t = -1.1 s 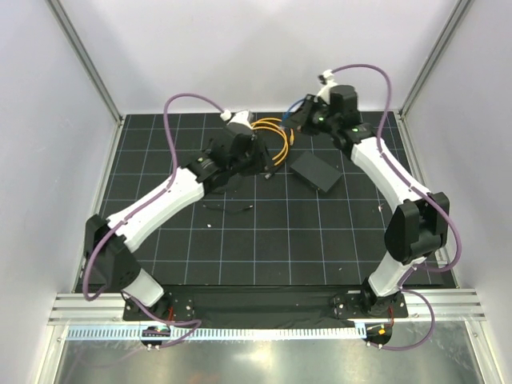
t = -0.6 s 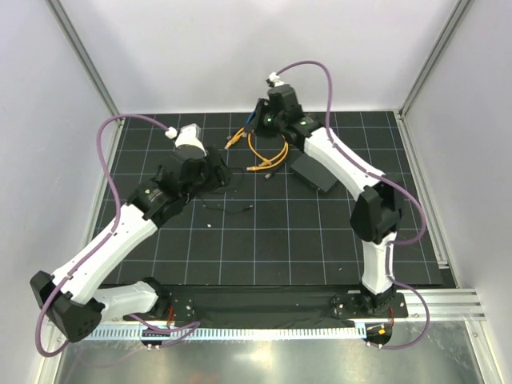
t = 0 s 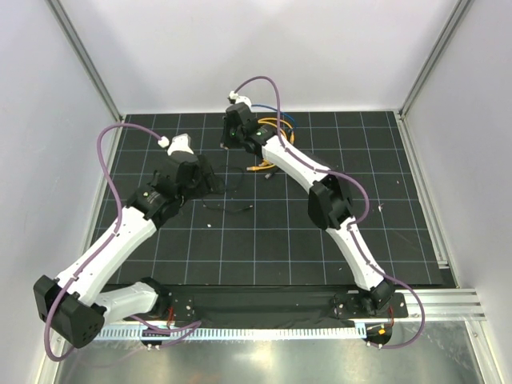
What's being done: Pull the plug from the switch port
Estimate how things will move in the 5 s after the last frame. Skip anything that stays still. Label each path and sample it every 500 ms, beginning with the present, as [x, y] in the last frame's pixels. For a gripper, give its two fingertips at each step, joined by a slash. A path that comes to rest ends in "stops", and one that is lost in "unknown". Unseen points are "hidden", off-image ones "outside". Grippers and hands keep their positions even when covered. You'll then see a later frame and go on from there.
blue ethernet cable: [258, 113] [250, 118] [242, 117] stops
black network switch: [316, 171] [316, 171] [316, 171] [316, 171] [316, 171] [316, 171] [317, 171] [319, 171] [322, 181] stops
robot's left gripper: [199, 184]/[216, 180] [203, 189]/[219, 184] [213, 191]/[227, 186] [248, 192]/[255, 190] [285, 187]/[291, 184] [298, 185]/[302, 183] [304, 183]/[305, 182] [304, 181]/[306, 181] [308, 177]/[309, 176] [314, 170]/[315, 168] [322, 171]/[323, 170]
robot's right gripper: [222, 141]/[224, 141] [217, 147]/[219, 147] [226, 147]/[233, 151] [279, 130]/[289, 135] [314, 160]/[326, 166] [325, 160]/[336, 167] [325, 163]/[333, 169] [328, 174]/[335, 180] [318, 193]/[325, 199] [312, 191]/[318, 198] [311, 189]/[316, 197]

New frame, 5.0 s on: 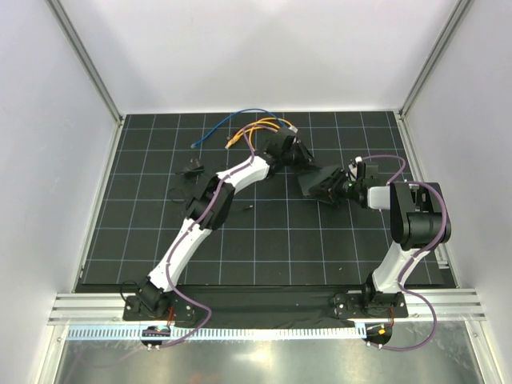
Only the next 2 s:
robot's left gripper: [320, 169]/[322, 168] [330, 181]/[332, 180] [329, 179]/[331, 178] [316, 165]/[318, 164] [244, 194]/[255, 193]
robot's right gripper: [311, 190]/[316, 197] [311, 188]/[316, 195] [316, 188]/[323, 195] [325, 197]/[335, 204] [320, 205]/[336, 208]

